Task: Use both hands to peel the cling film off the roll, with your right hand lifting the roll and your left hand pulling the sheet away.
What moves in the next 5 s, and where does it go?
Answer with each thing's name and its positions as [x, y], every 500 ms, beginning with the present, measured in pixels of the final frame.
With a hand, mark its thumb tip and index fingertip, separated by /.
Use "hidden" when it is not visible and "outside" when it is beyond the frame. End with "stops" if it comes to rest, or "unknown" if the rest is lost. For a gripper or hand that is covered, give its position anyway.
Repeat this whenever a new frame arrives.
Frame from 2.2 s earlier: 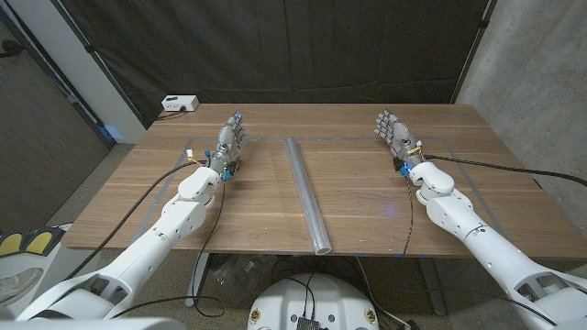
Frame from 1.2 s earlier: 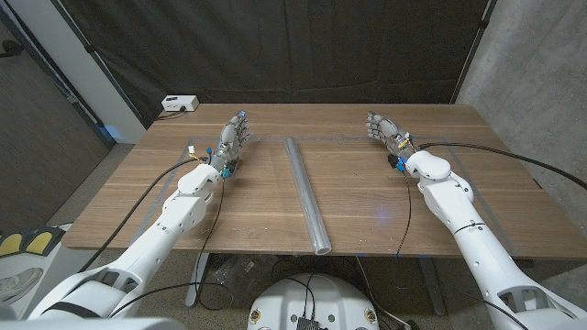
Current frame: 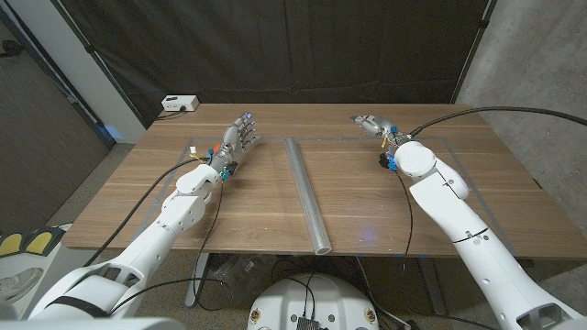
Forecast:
right robot hand: [351, 117]/[360, 119] [343, 123]/[354, 124] [335, 129]/[348, 128] [327, 134]/[342, 133] [319, 140]/[336, 140] [311, 147]/[330, 146] [303, 154]/[325, 153] [298, 160]/[321, 159] [296, 165]/[320, 164] [294, 170]/[320, 170] [293, 174]/[319, 175]

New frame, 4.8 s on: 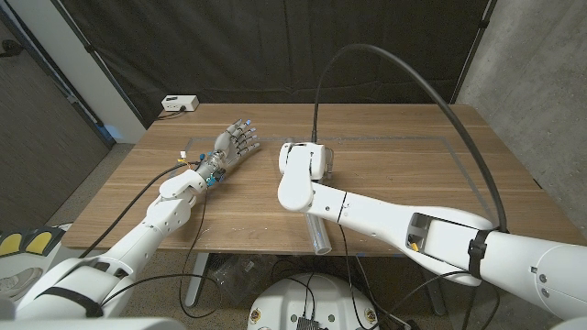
roll of clear cling film: [306, 194] [306, 194] [307, 192] [308, 189] [310, 188] [311, 189] [310, 190] [306, 183] [304, 175] [302, 166] [299, 158]
left robot hand: [240, 119]/[249, 121] [239, 119]/[249, 121] [238, 119]/[248, 121] [238, 118]/[248, 120] [238, 118]/[248, 120] [238, 118]/[249, 119] [238, 119]/[249, 120] [238, 119]/[249, 120] [243, 121]/[253, 122] [249, 122]/[260, 124] [256, 124]/[266, 127]
right robot hand: [293, 172]/[320, 173] [293, 176]/[317, 177] [295, 177]/[311, 176] [295, 176]/[309, 174] [295, 175]/[310, 172] [297, 175]/[310, 172] [298, 172]/[309, 171] [297, 165]/[307, 164] [296, 157]/[305, 158] [297, 149]/[304, 152] [297, 140]/[302, 146]

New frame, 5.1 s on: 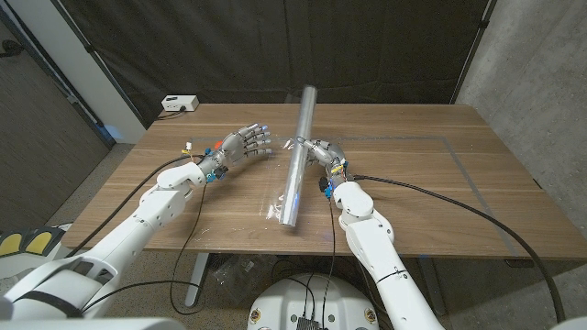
roll of clear cling film: [299, 156] [294, 155] [288, 155] [283, 156] [280, 158] [276, 161] [275, 166] [280, 169] [282, 169] [285, 167] [291, 163]
left robot hand: [257, 125]/[267, 127] [267, 131]/[275, 133] [273, 136]/[277, 140] [274, 138]/[276, 143] [273, 138]/[274, 144] [272, 138]/[273, 145] [272, 138]/[272, 144] [272, 133]/[268, 140] [272, 124]/[265, 133] [274, 117]/[266, 125] [275, 107]/[266, 114]
right robot hand: [297, 138]/[302, 145] [291, 138]/[297, 144] [284, 139]/[289, 144] [280, 138]/[281, 144] [279, 136]/[272, 145] [282, 132]/[266, 149] [287, 129]/[262, 152] [294, 130]/[266, 149] [303, 134]/[272, 148] [310, 133]/[276, 145] [316, 132]/[279, 142]

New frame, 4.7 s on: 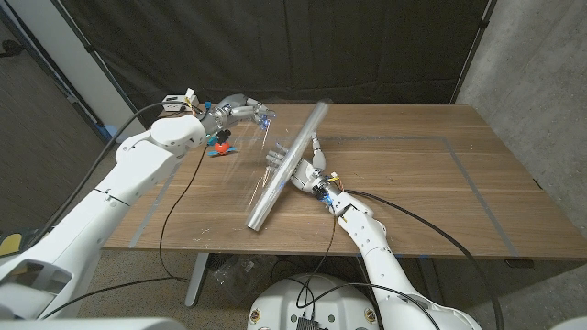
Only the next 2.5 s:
roll of clear cling film: [288, 166] [293, 160] [296, 163] [299, 166] [306, 182] [304, 186]
left robot hand: [275, 114]/[267, 121] [275, 103]/[266, 109] [273, 92]/[263, 99] [271, 82]/[260, 89] [269, 83]/[259, 91] [268, 87]/[258, 94]

